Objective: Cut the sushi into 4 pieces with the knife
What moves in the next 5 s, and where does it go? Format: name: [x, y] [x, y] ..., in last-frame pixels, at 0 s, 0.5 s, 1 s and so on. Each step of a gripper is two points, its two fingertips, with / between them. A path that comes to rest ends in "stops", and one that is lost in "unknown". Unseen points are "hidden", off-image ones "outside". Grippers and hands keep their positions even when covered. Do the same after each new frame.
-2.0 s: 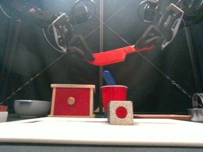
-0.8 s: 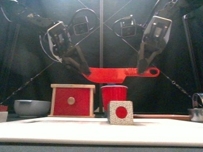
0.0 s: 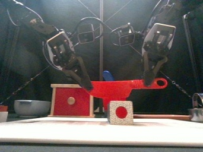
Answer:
red plastic knife: [122, 88] [123, 93] [126, 93] [126, 101] [127, 109] [128, 110] [127, 110] [127, 108] [126, 107] [125, 96] [126, 85]
left gripper: [91, 90]/[90, 89] [91, 95]/[90, 94] [91, 95]/[90, 94] [90, 104]/[89, 103] [89, 113]/[88, 112] [89, 113]/[88, 112] [89, 113]/[89, 112] [91, 112]/[90, 110] [93, 110]/[92, 109] [93, 99]/[92, 98] [93, 87]/[91, 85]
right gripper: [147, 86]/[146, 84] [148, 93]/[147, 91] [152, 92]/[151, 90] [152, 100]/[151, 98] [153, 108]/[152, 107] [154, 111]/[152, 109] [153, 110]/[152, 108] [150, 109]/[149, 107] [148, 107]/[147, 105] [147, 96]/[146, 94] [151, 85]/[150, 83]

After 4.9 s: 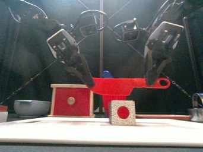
red plastic knife: [126, 85] [128, 83] [130, 89] [131, 91] [131, 91] [131, 100] [130, 110] [130, 110] [130, 111] [129, 111] [128, 108]
left gripper: [93, 87]/[91, 86] [93, 85]/[92, 84] [94, 91]/[92, 90] [93, 94]/[92, 92] [92, 94]/[91, 93] [90, 104]/[89, 102] [88, 113]/[87, 112] [88, 114]/[87, 112] [88, 114]/[87, 112] [90, 114]/[89, 112] [91, 111]/[90, 110]
right gripper: [150, 86]/[149, 84] [154, 83]/[153, 81] [157, 89]/[155, 87] [160, 91]/[158, 89] [161, 92]/[159, 90] [161, 101]/[159, 99] [160, 110]/[158, 108] [160, 111]/[158, 109] [160, 112]/[158, 110] [157, 112]/[155, 110] [153, 109]/[152, 107]

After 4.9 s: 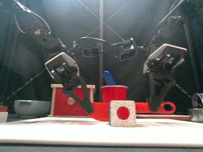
red plastic knife: [128, 110] [127, 97] [129, 93] [131, 90] [132, 89] [132, 91] [131, 93] [131, 100] [131, 108] [133, 110] [133, 111]
left gripper: [91, 113]/[90, 112] [93, 100]/[91, 99] [91, 96]/[90, 95] [89, 93]/[88, 92] [90, 92]/[89, 91] [89, 94]/[88, 93] [87, 98]/[86, 96] [85, 106]/[85, 105] [85, 114]/[84, 113] stops
right gripper: [154, 111]/[152, 109] [150, 97]/[149, 95] [156, 93]/[155, 92] [162, 90]/[161, 88] [164, 90]/[162, 88] [164, 91]/[162, 89] [163, 92]/[162, 90] [164, 99]/[162, 97] [165, 107]/[163, 105] [168, 112]/[166, 110] [168, 112]/[166, 110]

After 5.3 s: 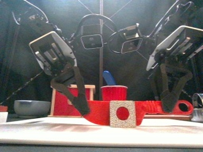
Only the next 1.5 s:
red plastic knife: [133, 111] [132, 111] [129, 110] [126, 106]
left gripper: [86, 115]/[85, 114] [88, 115]/[88, 114] [87, 114]/[86, 113] [85, 110]/[84, 108]
right gripper: [167, 113]/[165, 111] [162, 113]/[160, 111] [157, 112]/[156, 110] [154, 107]/[152, 105]

